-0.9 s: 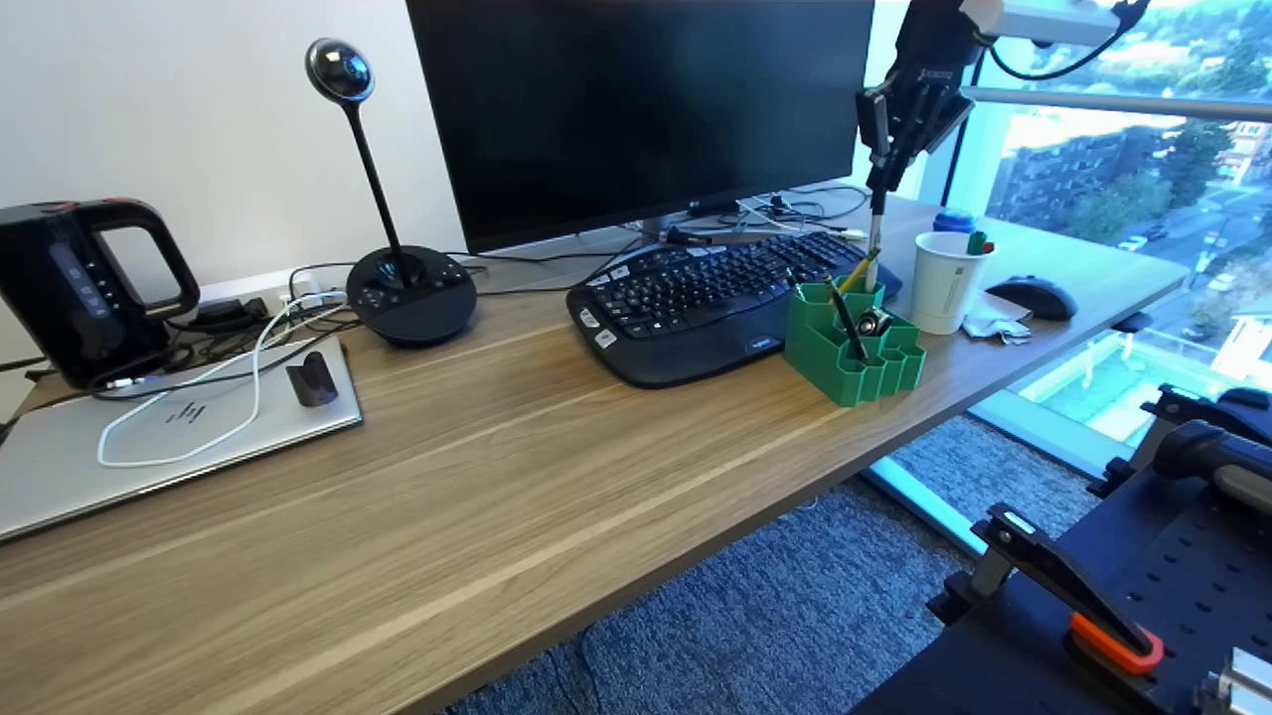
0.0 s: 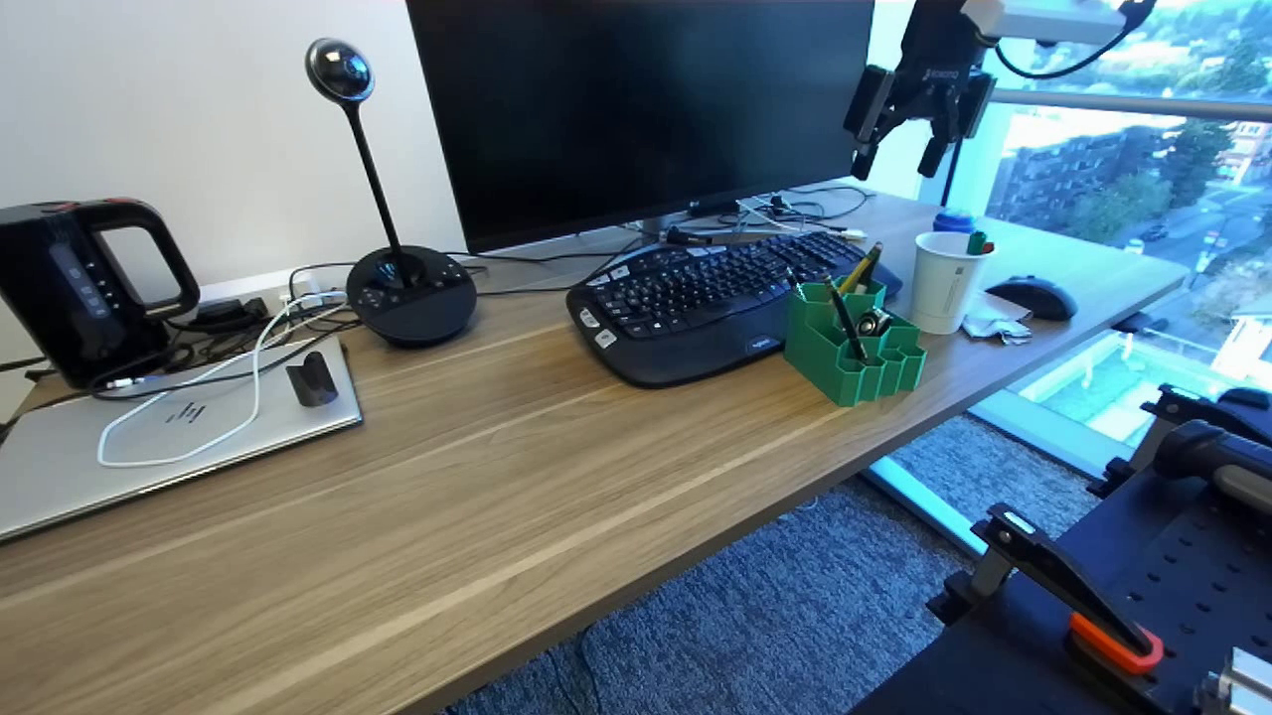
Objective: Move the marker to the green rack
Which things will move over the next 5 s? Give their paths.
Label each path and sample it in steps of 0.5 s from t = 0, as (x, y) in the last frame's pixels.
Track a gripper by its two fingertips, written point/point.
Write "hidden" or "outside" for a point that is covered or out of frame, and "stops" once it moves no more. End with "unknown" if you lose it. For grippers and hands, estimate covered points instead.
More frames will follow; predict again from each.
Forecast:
gripper: (921, 176)/(860, 180) (965, 164)/(894, 173) (1036, 153)/(955, 169) (1096, 114)/(1019, 129) (1109, 115)/(1046, 125) (1070, 111)/(1012, 120) (1074, 117)/(1019, 125) (1086, 125)/(1032, 134) stops

